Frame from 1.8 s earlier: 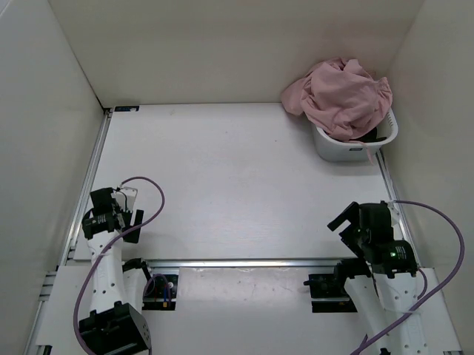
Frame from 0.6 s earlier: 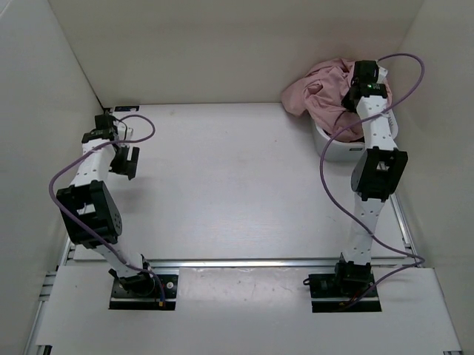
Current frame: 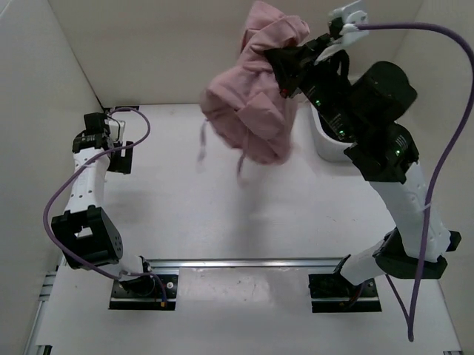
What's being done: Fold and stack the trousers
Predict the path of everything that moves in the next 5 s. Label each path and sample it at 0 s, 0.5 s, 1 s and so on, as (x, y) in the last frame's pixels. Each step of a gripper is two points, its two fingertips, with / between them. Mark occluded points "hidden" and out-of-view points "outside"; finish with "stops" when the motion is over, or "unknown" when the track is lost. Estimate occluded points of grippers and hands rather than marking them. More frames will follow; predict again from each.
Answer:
pink trousers: (254, 92) (235, 156) (230, 181) (231, 181) (229, 176) (228, 170) (218, 188) (226, 197) (230, 197) (230, 192) (230, 184)
robot's left gripper: (98, 169)/(125, 172) (93, 167)/(120, 171) (117, 177)/(140, 186) (137, 196)/(156, 208) (153, 187)/(160, 191) (119, 175)/(119, 175) (74, 158)/(74, 158) (85, 129)/(108, 139) (173, 191)/(186, 209) (196, 223)/(206, 240) (188, 213)/(188, 214)
robot's right gripper: (269, 46)/(269, 46) (251, 97)/(253, 97) (272, 154)/(296, 158) (221, 184)/(243, 174) (225, 178)/(236, 172) (268, 146)/(268, 146) (329, 162)/(329, 162) (324, 174)/(352, 180) (328, 178)/(352, 192) (321, 178)/(341, 191) (341, 194)/(341, 194)

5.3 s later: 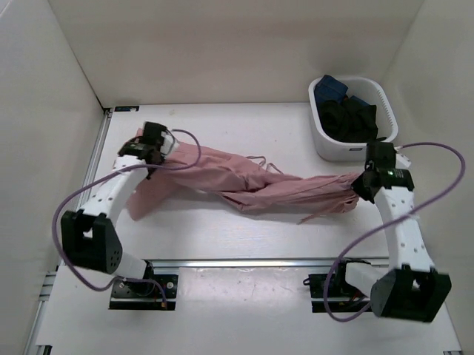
pink trousers: (230, 180) (235, 176) (241, 175) (234, 130) (229, 147) (220, 167) (216, 177) (216, 177) (217, 177) (218, 175) (219, 180)
robot's left gripper: (137, 171)/(138, 171) (106, 167)/(106, 167) (113, 104)/(113, 104) (87, 107)/(87, 107) (111, 210)/(113, 212) (101, 229)/(119, 243) (84, 199)/(108, 203) (124, 199)/(145, 204) (129, 222)/(131, 223) (124, 213)/(124, 214) (102, 209)/(102, 209)
robot's right gripper: (360, 193)/(360, 193) (366, 228)/(366, 228) (365, 219)/(365, 219) (352, 116)/(352, 116) (341, 220)/(353, 241) (309, 159)/(327, 173) (305, 167)/(312, 172) (311, 176)/(311, 176) (301, 174)/(315, 180) (296, 182)/(314, 192) (311, 185)/(311, 185)

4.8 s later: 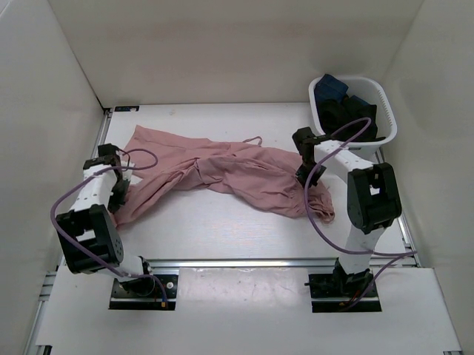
pink trousers: (218, 175) (220, 193) (225, 198) (229, 200) (233, 189) (238, 192) (238, 194) (238, 194) (237, 195) (230, 193) (227, 199)
robot's left gripper: (113, 212)/(113, 212) (84, 216)/(94, 217) (79, 237)/(104, 237) (113, 231)/(127, 229) (119, 181)/(119, 181) (148, 206)/(166, 215) (123, 183)/(142, 188) (122, 198)/(139, 199) (142, 221)/(142, 221) (84, 177)/(85, 177) (74, 230)/(74, 230)
robot's right gripper: (306, 187)/(306, 187) (333, 197)/(333, 197) (361, 213)/(361, 213) (360, 206)/(360, 206) (360, 207)/(360, 207) (359, 209)/(359, 209) (359, 214)/(359, 214) (358, 223)/(358, 223) (359, 223)/(359, 223) (356, 143)/(356, 143) (378, 206)/(378, 206)

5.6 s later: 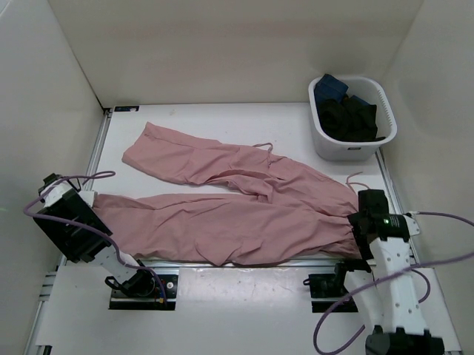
pink trousers: (224, 207) (224, 208) (224, 208) (224, 208) (215, 212) (213, 212) (212, 213) (212, 208) (211, 204) (217, 227) (215, 231)
robot's left gripper: (82, 243)/(82, 243) (78, 246)/(78, 246) (58, 187)/(81, 190) (126, 158)/(144, 160) (105, 178)/(120, 180) (90, 164)/(111, 167) (112, 154)/(131, 153) (125, 152)/(125, 152) (85, 137)/(85, 137) (89, 239)/(89, 239) (75, 236)/(75, 236)
robot's right gripper: (356, 226)/(365, 251) (351, 249)/(351, 249) (364, 221)/(375, 245) (361, 185)/(380, 204) (357, 187)/(374, 206) (345, 184)/(355, 196) (340, 186)/(349, 197) (348, 191)/(348, 191) (365, 170)/(365, 170) (359, 218)/(359, 218) (363, 222)/(363, 222)

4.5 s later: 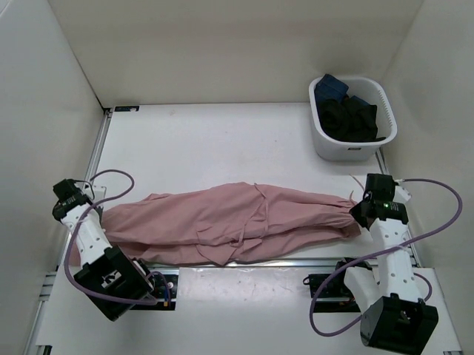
pink trousers: (217, 227) (215, 231) (218, 233) (220, 234) (219, 235) (217, 235) (211, 233) (209, 233) (215, 229) (231, 215) (239, 202)
robot's left gripper: (89, 239)/(89, 239) (75, 236)/(75, 236) (63, 257)/(89, 264) (60, 228)/(80, 231) (69, 240)/(91, 243) (86, 241)/(87, 241) (70, 218)/(70, 218) (68, 215)/(86, 217) (77, 208)/(95, 213) (104, 227)/(117, 231) (115, 201)/(132, 208)
robot's right gripper: (359, 218)/(359, 218) (363, 222)/(363, 222) (360, 225)/(375, 249) (336, 194)/(356, 209) (325, 204)/(343, 216) (325, 209)/(341, 220) (325, 213)/(342, 224) (326, 218)/(346, 231) (324, 216)/(340, 225) (325, 226)/(340, 235) (338, 186)/(359, 198)

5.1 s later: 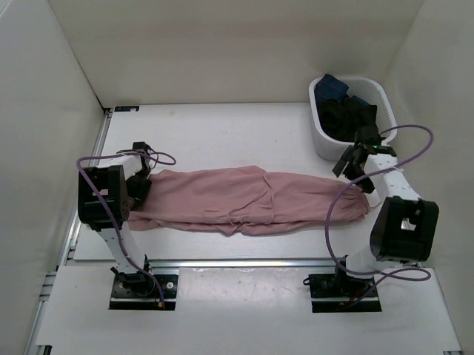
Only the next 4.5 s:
pink trousers: (240, 200) (233, 202) (227, 202) (227, 204) stops
robot's left gripper: (115, 202)/(132, 209) (113, 207)/(131, 214) (112, 212)/(131, 220) (118, 198)/(138, 204) (126, 210)/(145, 217) (126, 210)/(145, 217) (126, 210)/(145, 216) (125, 197)/(145, 203) (122, 194)/(143, 201) (122, 198)/(143, 205)
robot's right gripper: (340, 177)/(362, 190) (333, 210)/(351, 229) (348, 200)/(350, 204) (384, 196)/(384, 197) (299, 177)/(300, 177) (250, 190)/(251, 190) (216, 207)/(238, 193) (289, 197)/(289, 197) (279, 200)/(296, 201) (303, 199)/(325, 209)

